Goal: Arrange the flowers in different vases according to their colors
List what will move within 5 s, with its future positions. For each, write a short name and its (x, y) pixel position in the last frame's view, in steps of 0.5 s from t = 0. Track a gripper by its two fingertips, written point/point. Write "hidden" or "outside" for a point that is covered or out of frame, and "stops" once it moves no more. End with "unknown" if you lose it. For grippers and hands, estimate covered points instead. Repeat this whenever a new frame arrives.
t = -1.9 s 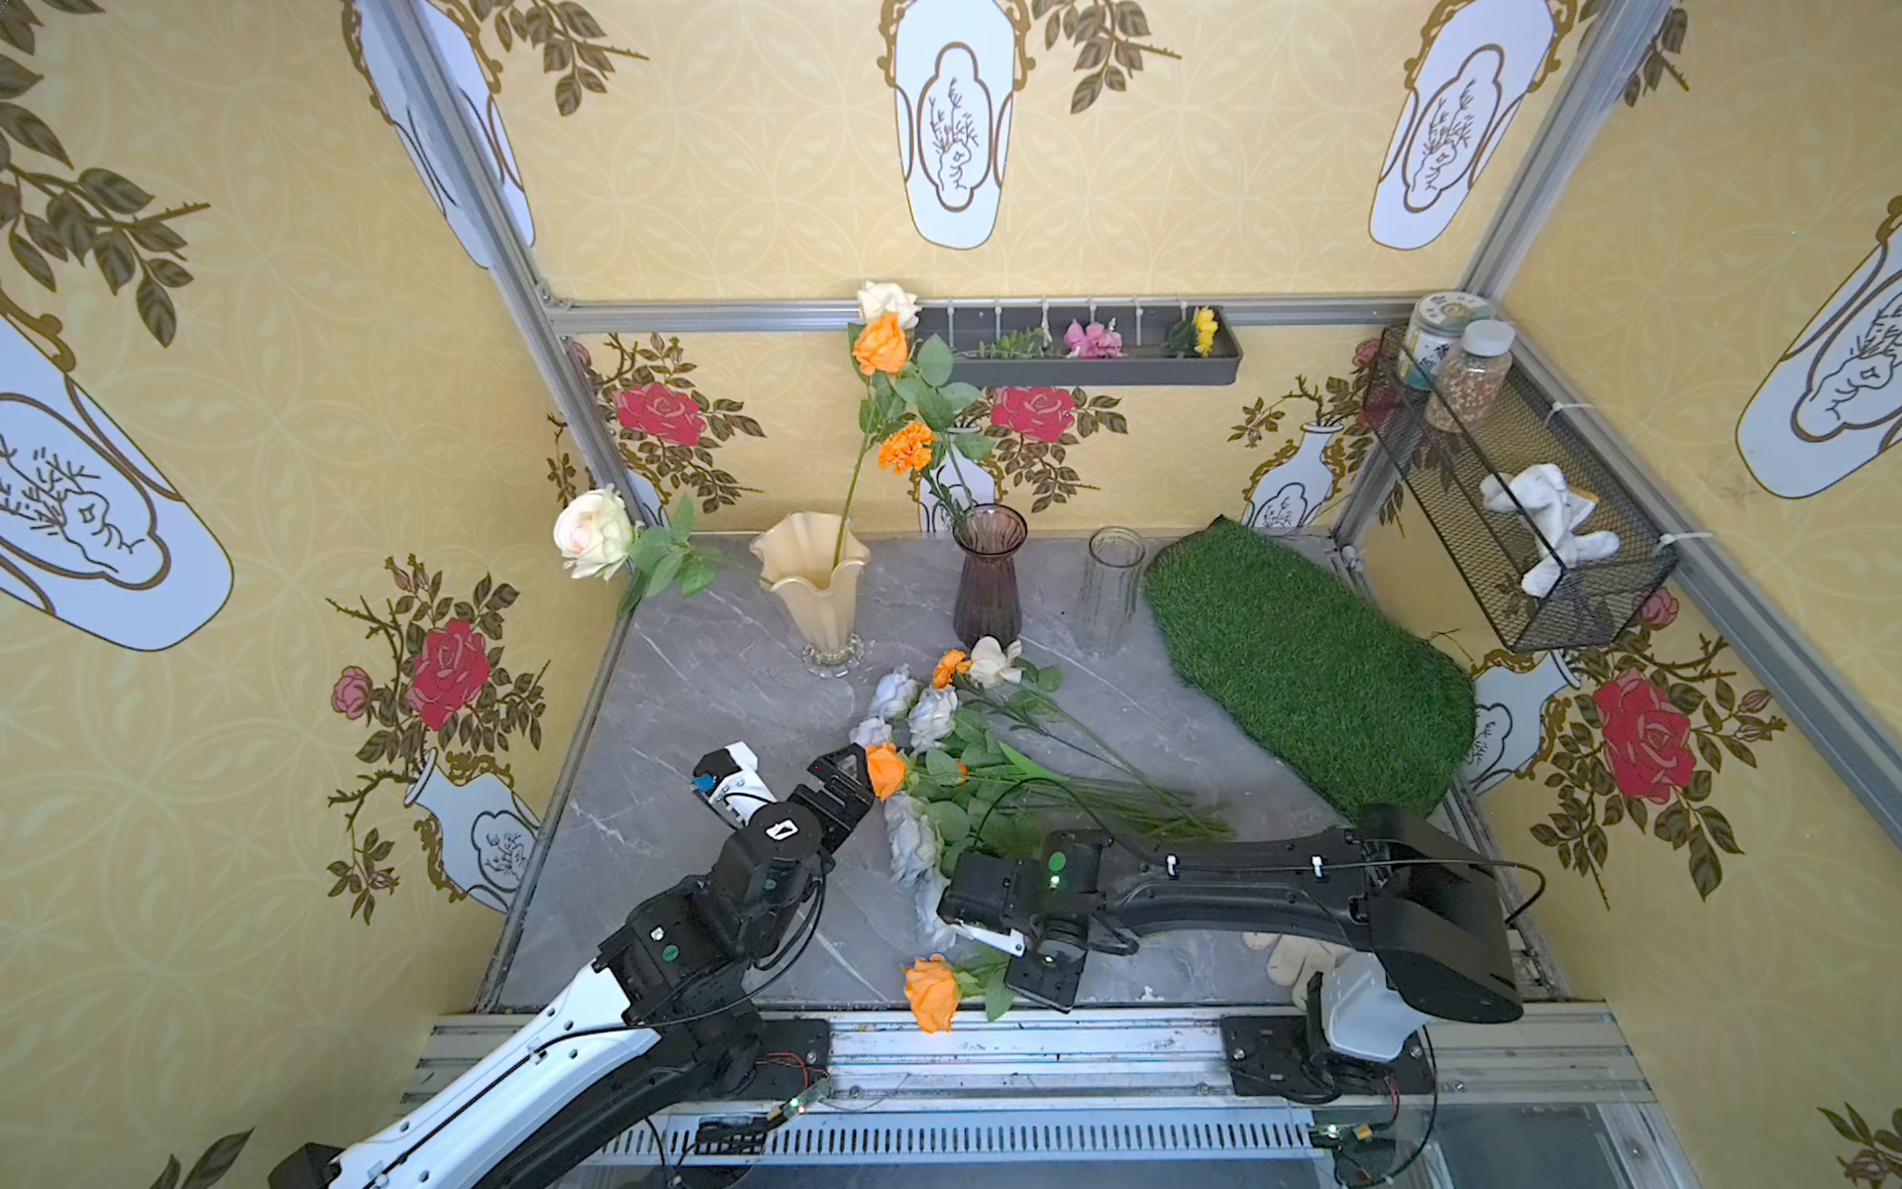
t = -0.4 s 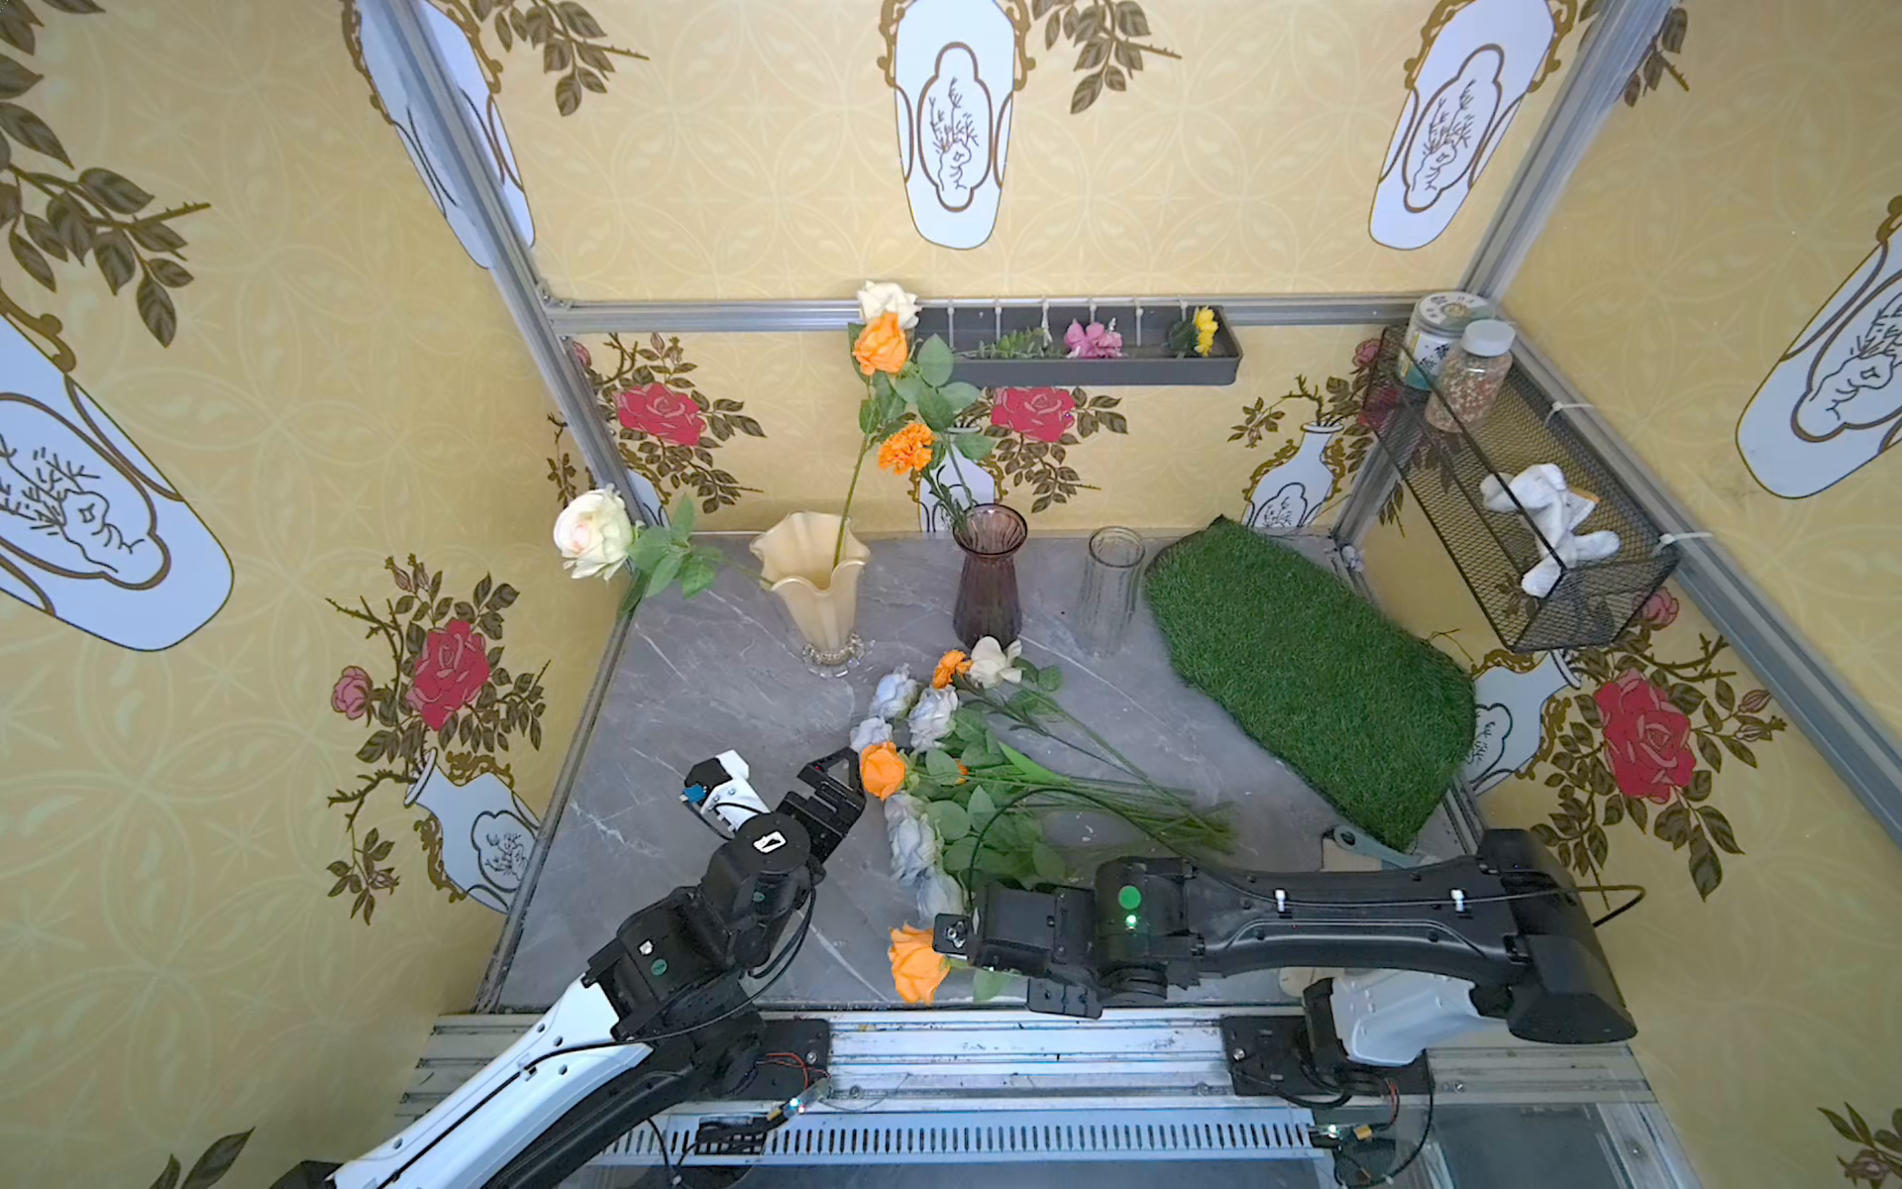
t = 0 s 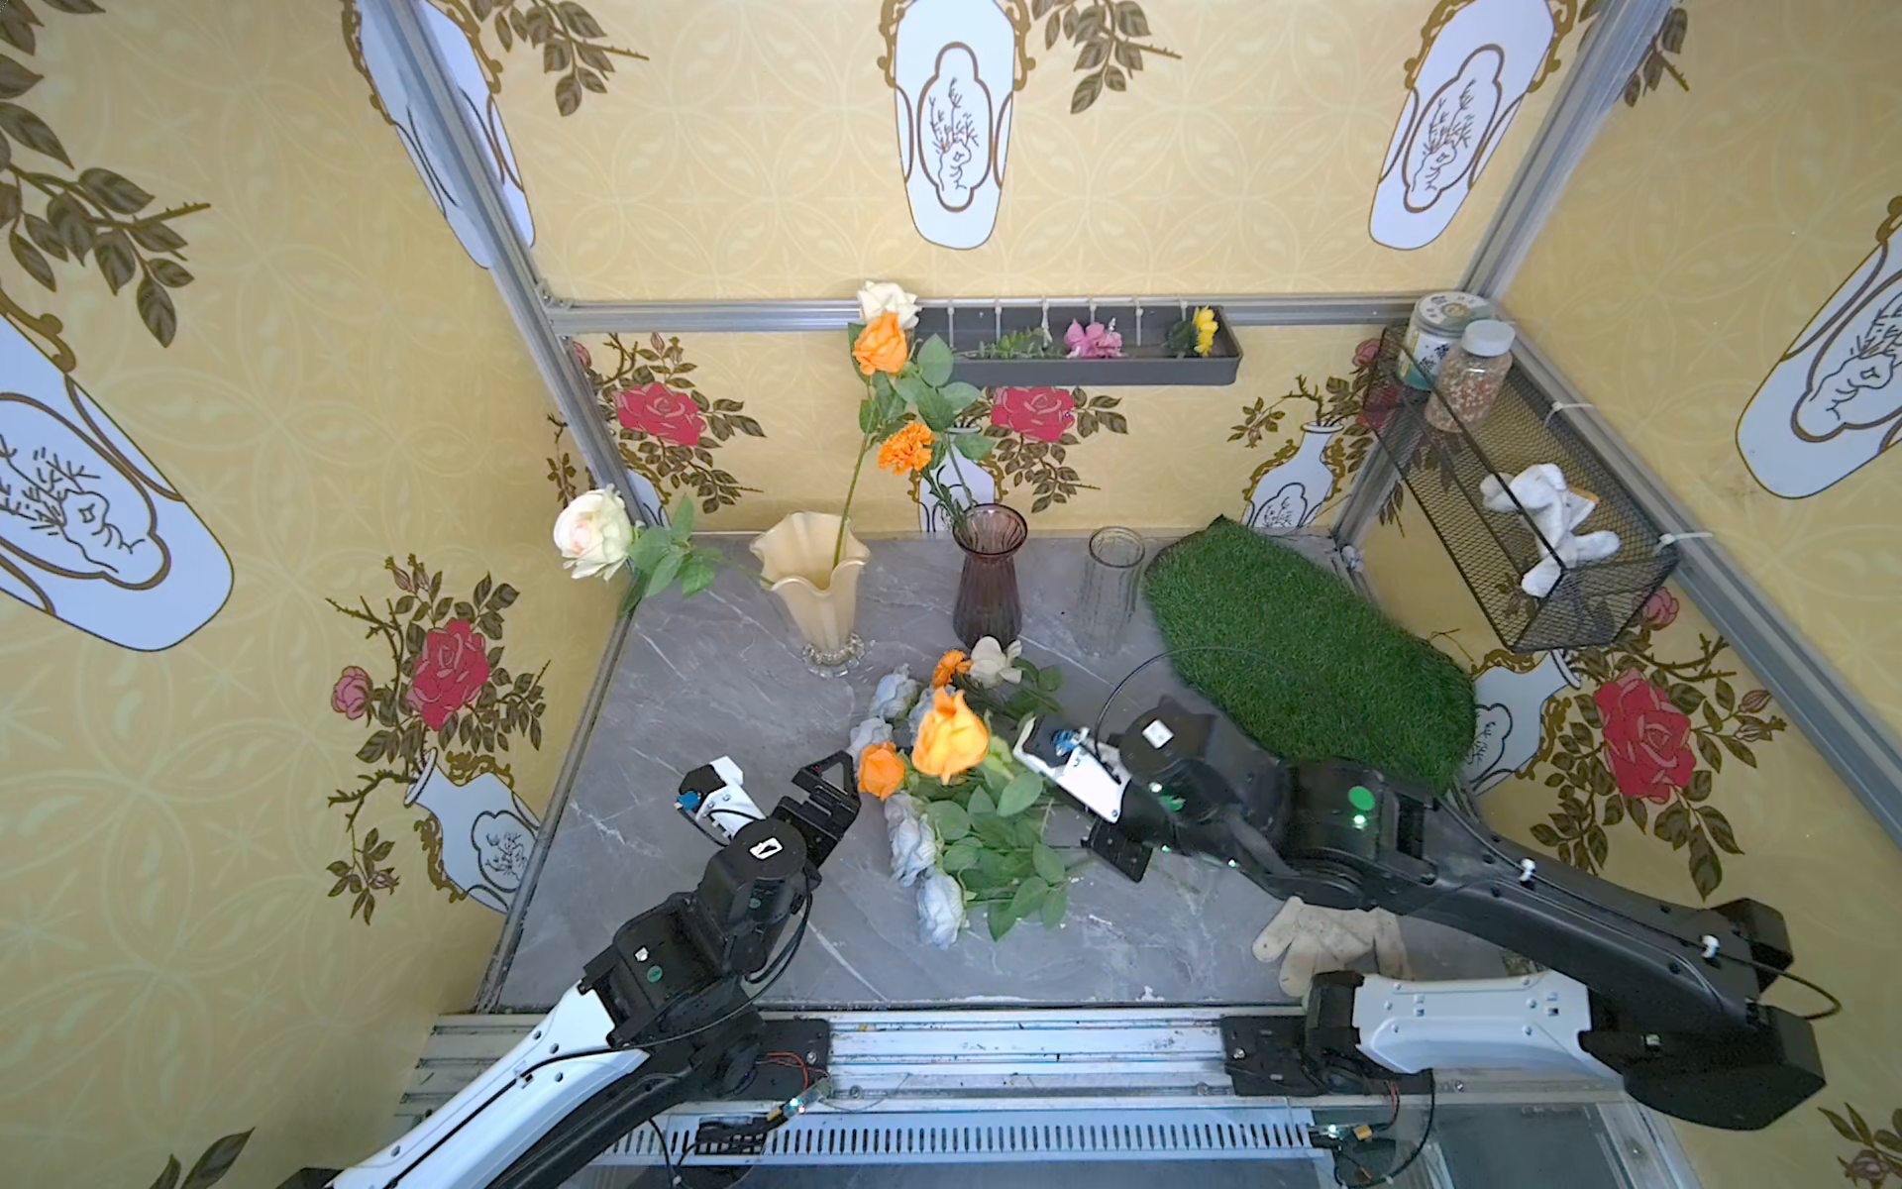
orange rose: (1002, 779) (1070, 434) (1055, 306) (1013, 392) (1006, 428) (999, 464) stops
robot's right gripper: (1052, 795)/(1054, 789) (1068, 484)/(1073, 481) (1043, 347)/(1047, 346) (1017, 422)/(1021, 421) (994, 465)/(1022, 459) (1033, 489)/(1087, 479) (1068, 689)/(1132, 665) (1040, 819)/(1060, 803) (1017, 802)/(1034, 786) (1006, 792)/(1024, 773) (999, 797)/(1014, 781)

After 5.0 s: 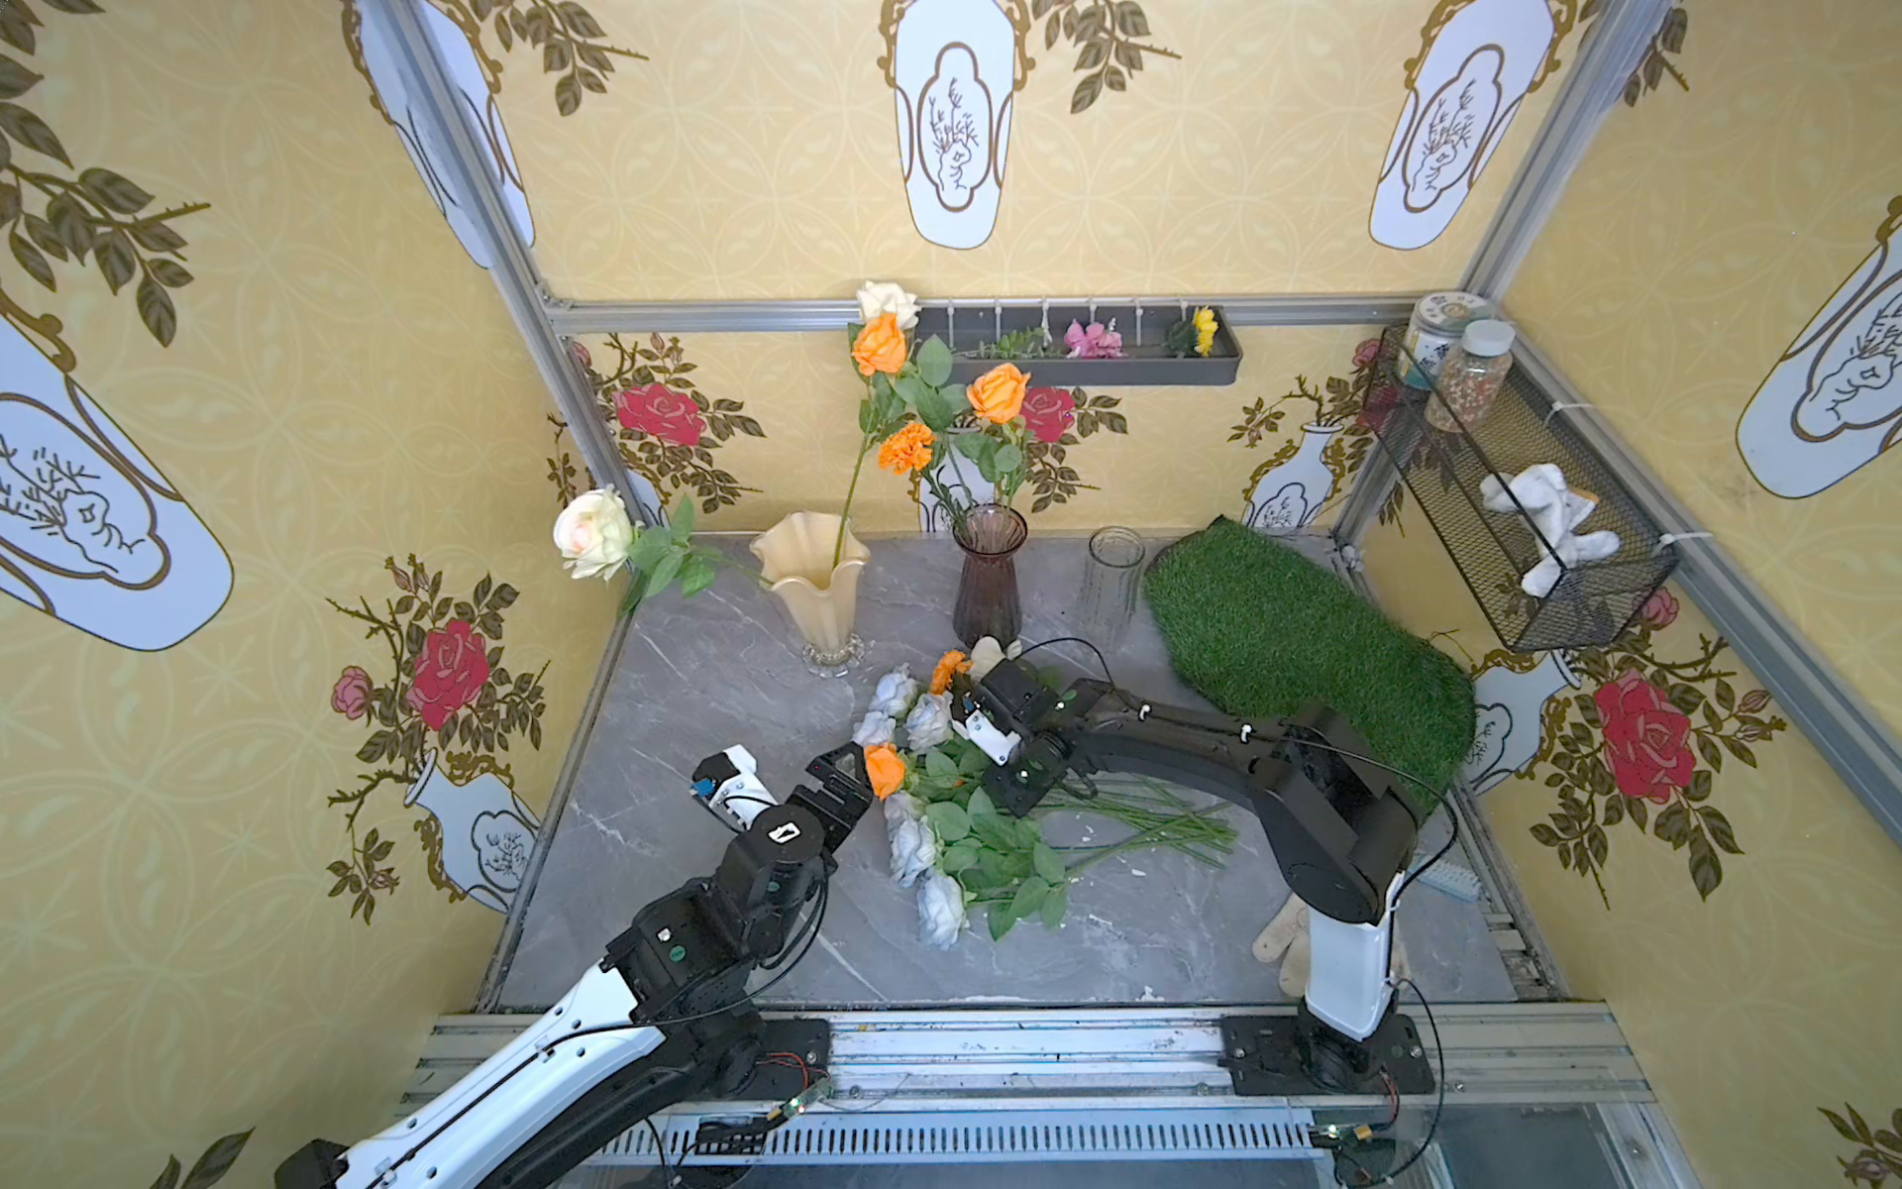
orange rose: (987, 788) (978, 758) (966, 710) (1000, 511) (1052, 309) (1026, 313) (1007, 420) (1007, 483) (1011, 500) (1016, 517) (1016, 520)
pale blue rose: (1022, 880) (1004, 933) stops
pale blue rose: (999, 835) (963, 886) stops
pale blue rose: (993, 811) (975, 859) stops
robot's right gripper: (999, 797)/(1014, 781) (999, 774)/(1002, 770) (992, 733)/(996, 728) (1007, 581)/(1010, 579) (1032, 393)/(1035, 392) (1008, 378)/(1012, 377) (991, 443)/(1005, 438) (976, 466)/(1046, 438) (1038, 482)/(1113, 456) (1060, 675)/(1121, 654) (1034, 875)/(1075, 853)

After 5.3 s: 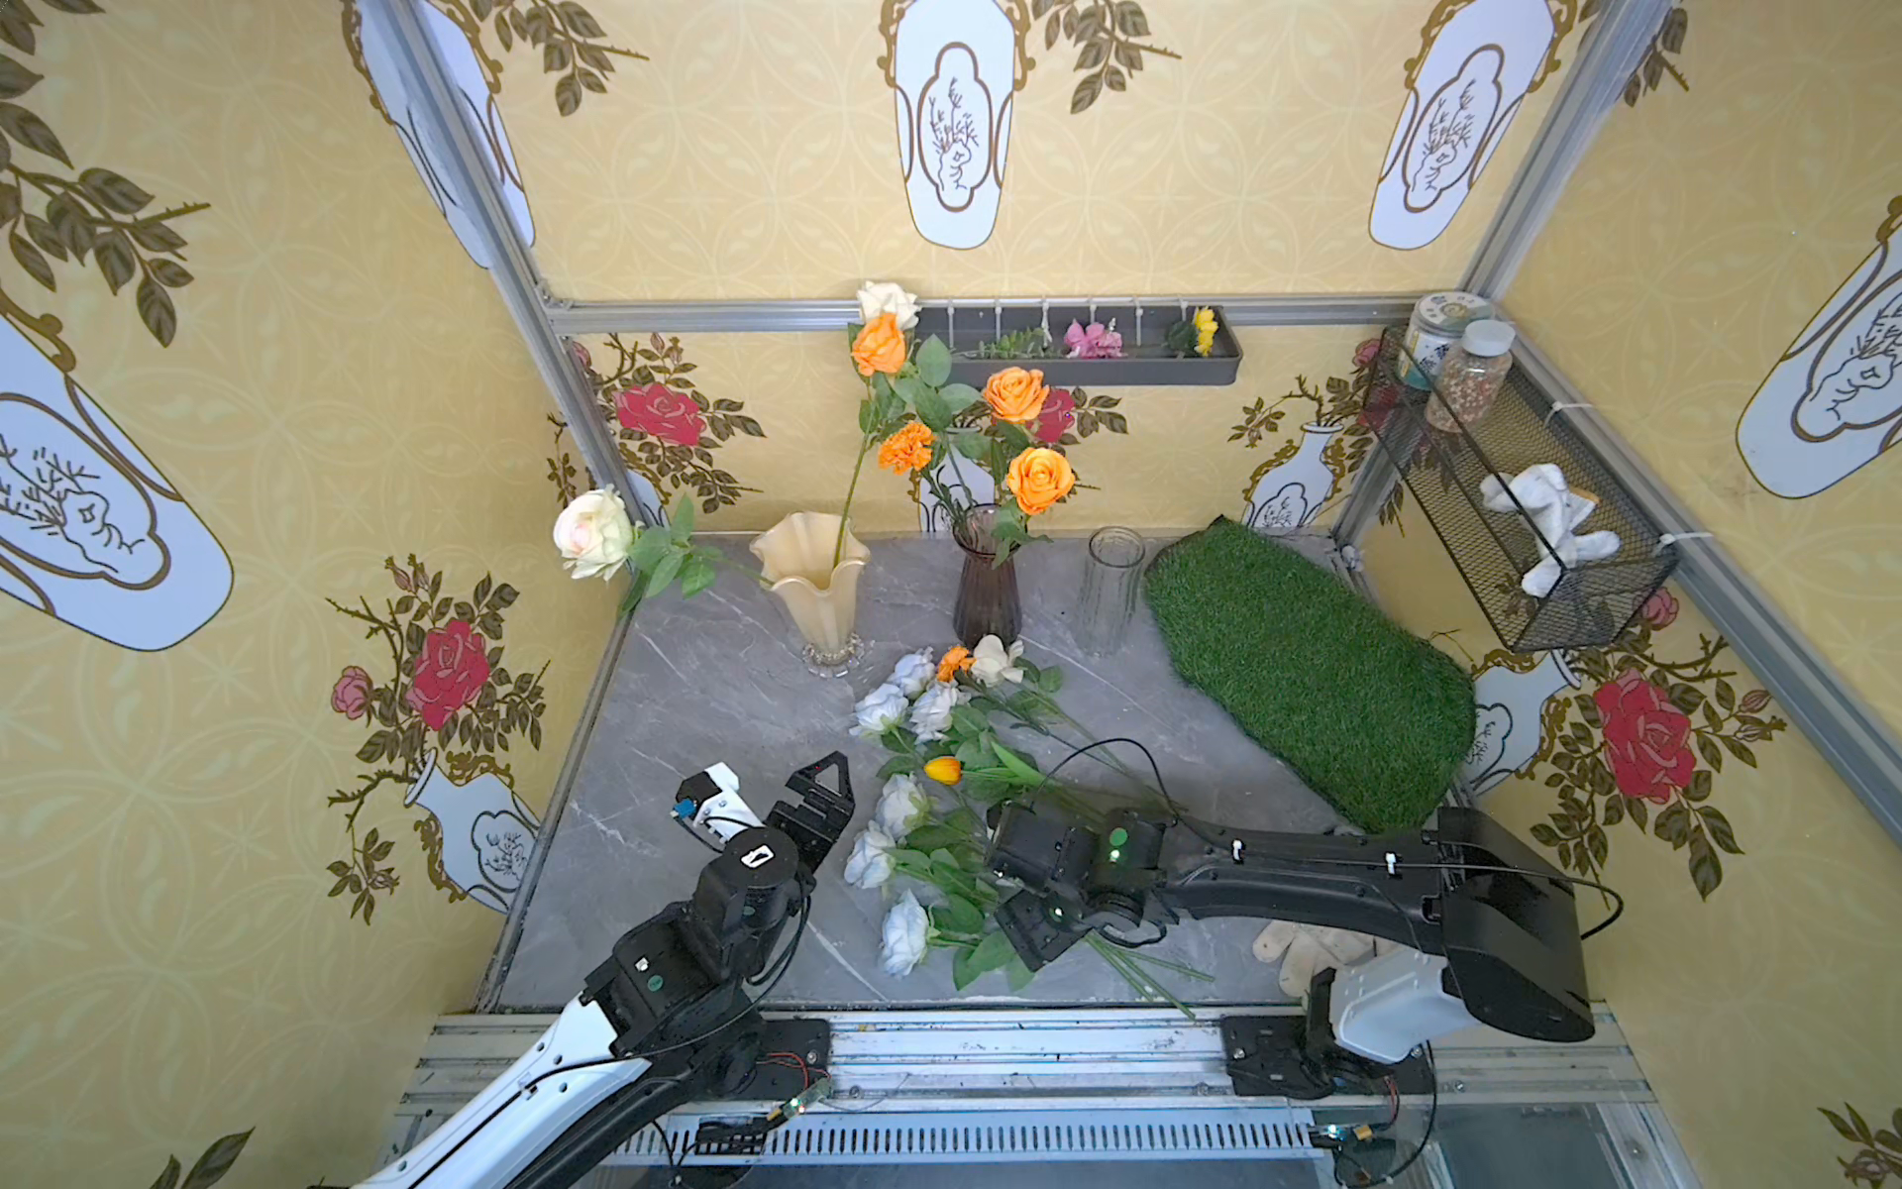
yellow-orange tulip: (1046, 803) (1046, 803) (1046, 803) (1046, 803) (1046, 803) (1046, 803) (1046, 804) (1045, 799) (1040, 746) (1030, 610) (1004, 428)
robot's right gripper: (1014, 937)/(1065, 896) (1015, 973)/(1059, 919) (1030, 931)/(1063, 889) (1027, 887)/(1067, 850) (1033, 798)/(1064, 781) (1027, 782)/(1057, 766) (1012, 781)/(1035, 766) (1013, 786)/(1019, 780) (1015, 747)/(1017, 746) (1028, 635)/(1030, 635) (999, 426)/(1000, 426)

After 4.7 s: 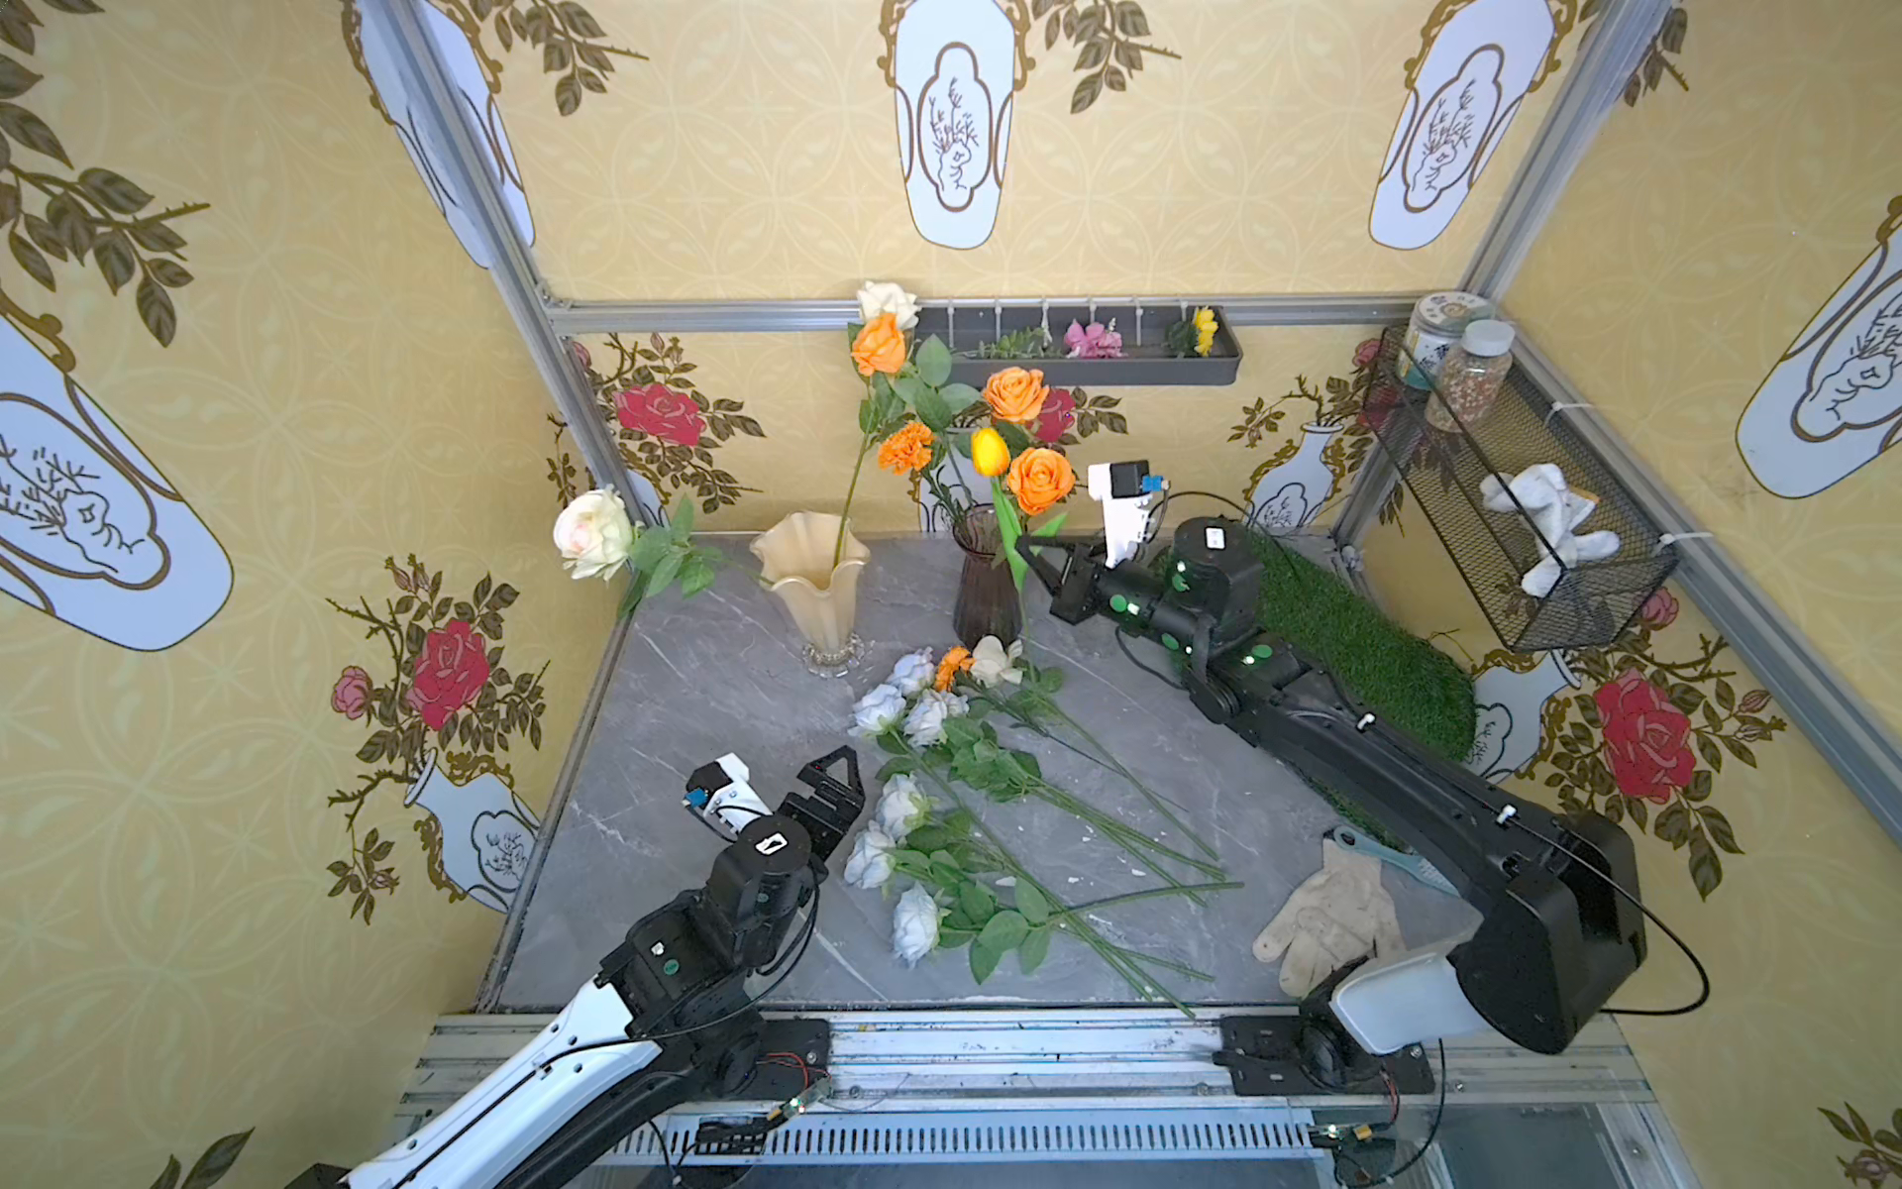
yellow-orange tulip: (1025, 547) (998, 387) (1002, 370) (1013, 450) (1016, 527) (1016, 537) stops
robot's right gripper: (1019, 541)/(1021, 540) (979, 388)/(980, 388) (1011, 358)/(1012, 357) (1004, 413)/(1009, 412) (1026, 392)/(1078, 382) (1189, 449)/(1233, 477) (1097, 701)/(1146, 700) (1071, 731)/(1092, 726) (1057, 729)/(1083, 723) (1073, 727)/(1076, 726) (1075, 715)/(1078, 714)

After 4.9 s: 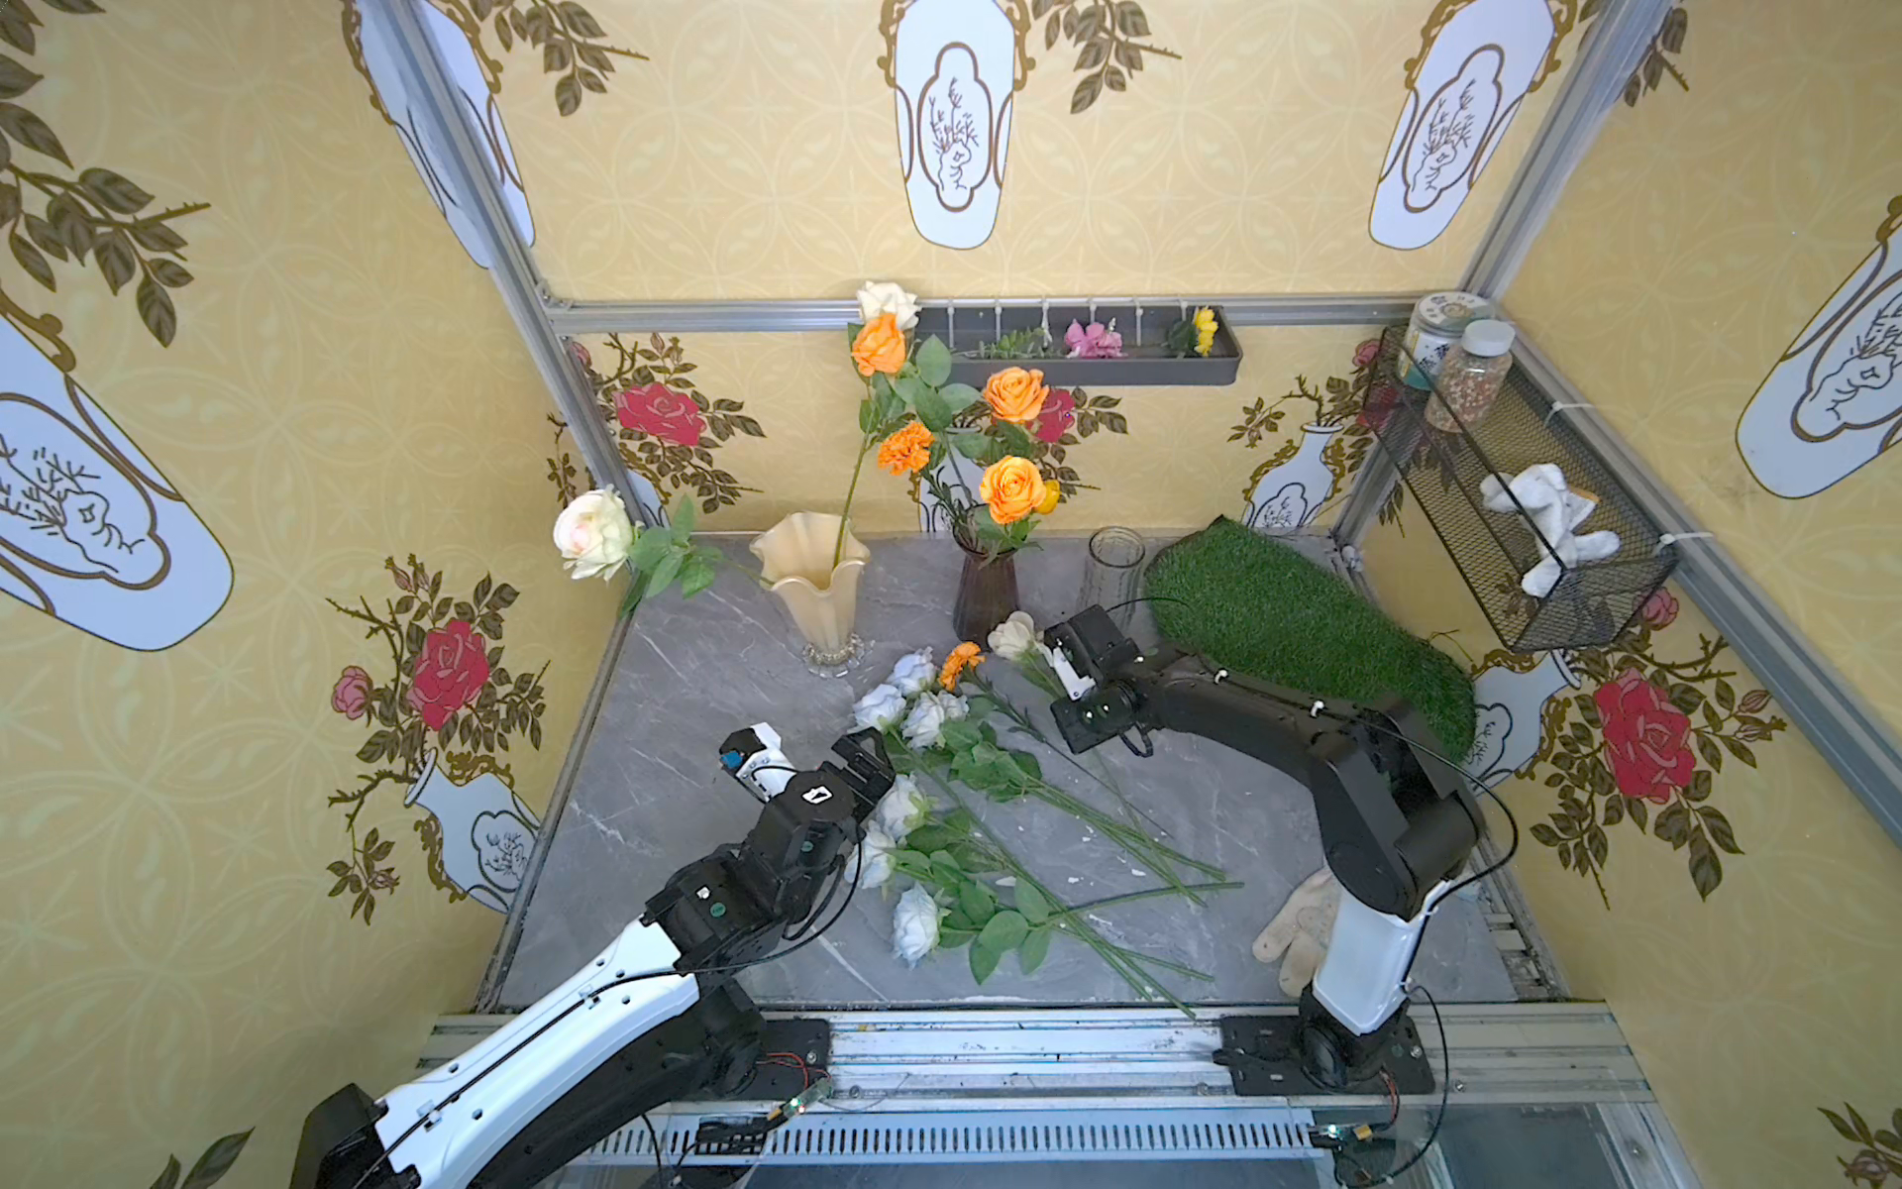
cream white rose: (1058, 699) (1026, 692) (979, 698) (968, 692) (963, 690) (966, 692) (964, 699) (959, 685) (957, 661) stops
robot's left gripper: (829, 784)/(877, 732) (850, 780)/(897, 735) (936, 783)/(981, 756) (933, 746)/(967, 722) (947, 730)/(979, 712) (959, 711)/(970, 704) (953, 699)/(955, 698) (950, 692)/(951, 691) (949, 684)/(950, 682) (938, 719)/(983, 679) (975, 701)/(1005, 681)
robot's right gripper: (1077, 724)/(1079, 723) (1043, 731)/(1046, 728) (999, 745)/(1001, 744) (986, 744)/(988, 743) (983, 747)/(985, 746) (984, 753)/(986, 751) (998, 749)/(1008, 741) (980, 775)/(1005, 760) (976, 768)/(978, 767) (974, 767)/(977, 765) (983, 781)/(985, 779)

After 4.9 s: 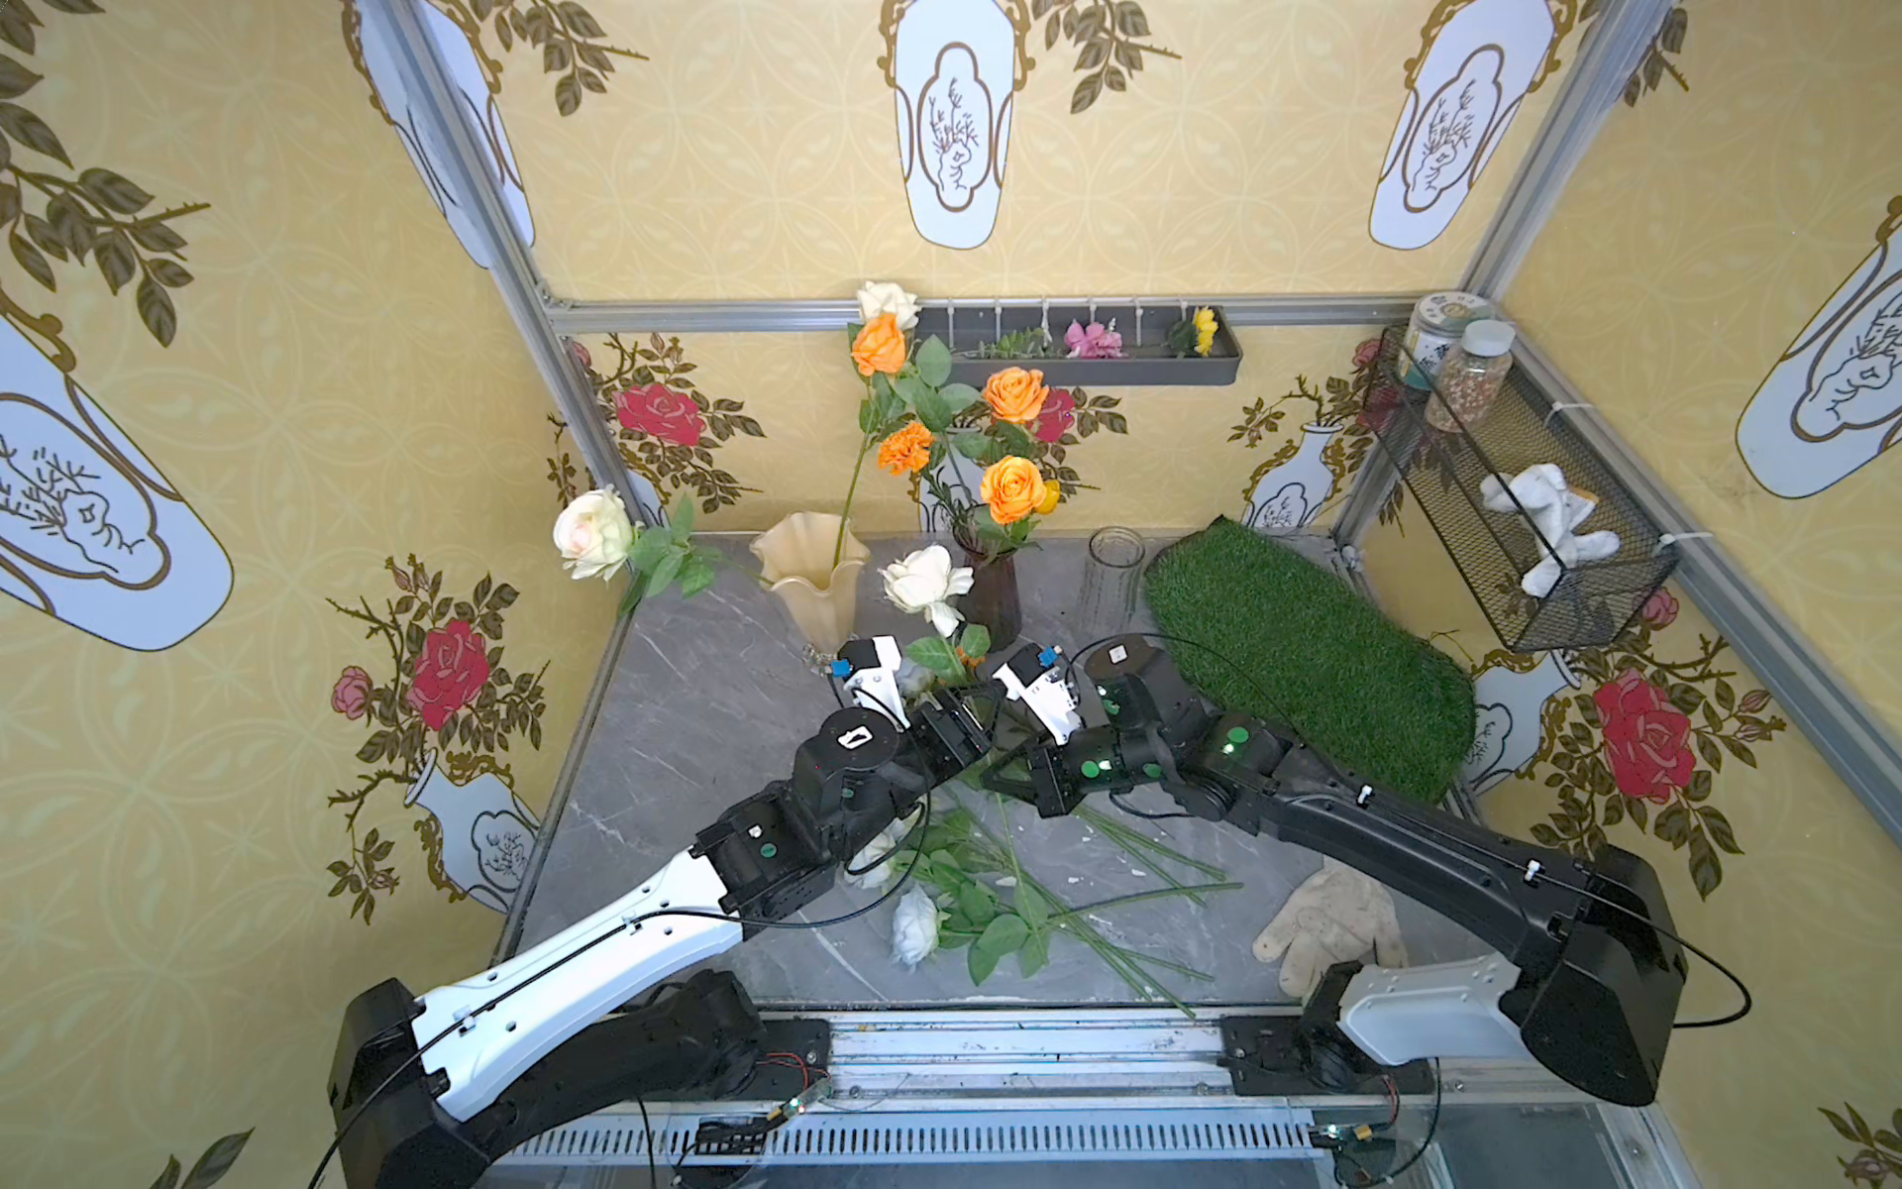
cream white rose: (954, 663) (960, 663) (953, 661) (907, 640) (778, 466) (703, 331) (736, 365) (769, 411) (785, 446) stops
robot's left gripper: (968, 708)/(1002, 685) (965, 722)/(995, 702) (979, 730)/(1005, 717) (974, 710)/(978, 708) (834, 541)/(840, 539) (722, 378)/(727, 376) (737, 390)/(742, 388) (706, 441)/(786, 406) (793, 503)/(875, 466) (848, 664)/(922, 634) (839, 751)/(899, 711)
robot's right gripper: (981, 781)/(983, 779) (984, 784)/(986, 782) (982, 781)/(984, 780) (979, 772)/(1003, 755) (1104, 654)/(1168, 655) (1137, 646)/(1205, 646) (1100, 646)/(1165, 646) (1094, 650)/(1158, 648) (1085, 750)/(1152, 744) (1065, 802)/(1111, 790) (1051, 768)/(1091, 756)

